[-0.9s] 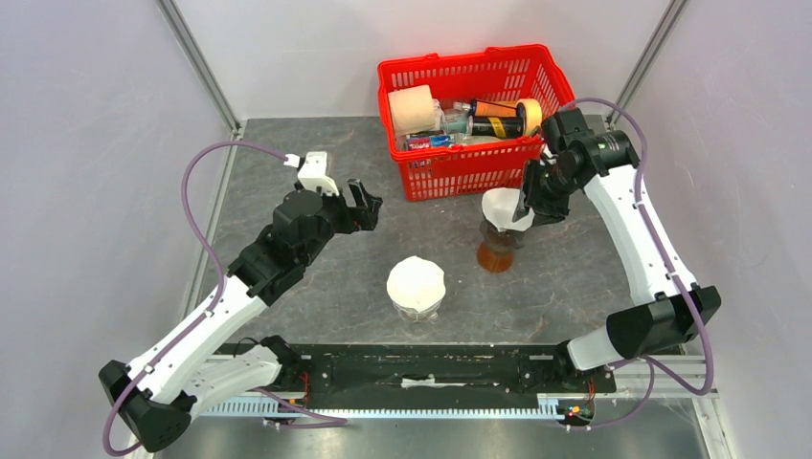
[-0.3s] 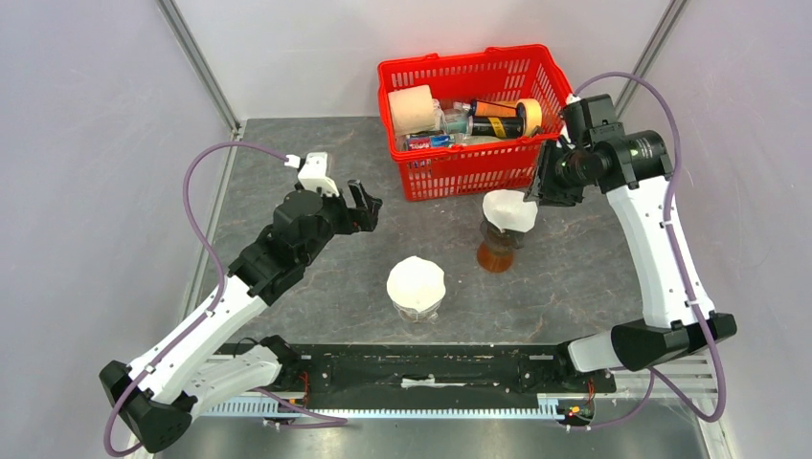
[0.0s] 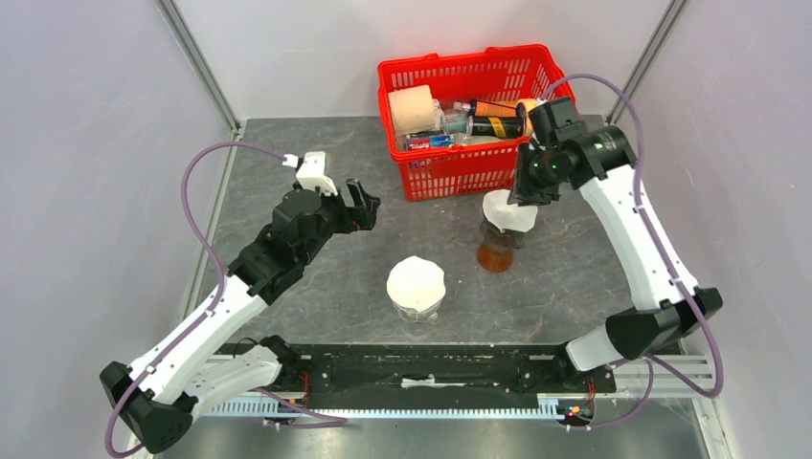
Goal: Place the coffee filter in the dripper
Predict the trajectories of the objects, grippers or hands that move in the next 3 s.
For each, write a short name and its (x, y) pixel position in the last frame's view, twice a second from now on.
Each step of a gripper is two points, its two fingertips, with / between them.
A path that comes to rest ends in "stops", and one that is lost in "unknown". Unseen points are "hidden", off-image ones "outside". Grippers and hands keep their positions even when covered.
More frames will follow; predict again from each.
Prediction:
robot's left gripper: (345, 199)/(377, 198) (344, 201)/(377, 200) (343, 202)/(375, 200) (342, 202)/(374, 201) (342, 202)/(374, 201) (315, 207)/(346, 196) (284, 238)/(313, 217)
robot's right gripper: (511, 201)/(520, 202) (504, 214)/(509, 214) (502, 223)/(507, 223) (502, 226)/(507, 226) (510, 198)/(525, 200) (570, 206)/(608, 227) (588, 234)/(615, 262)

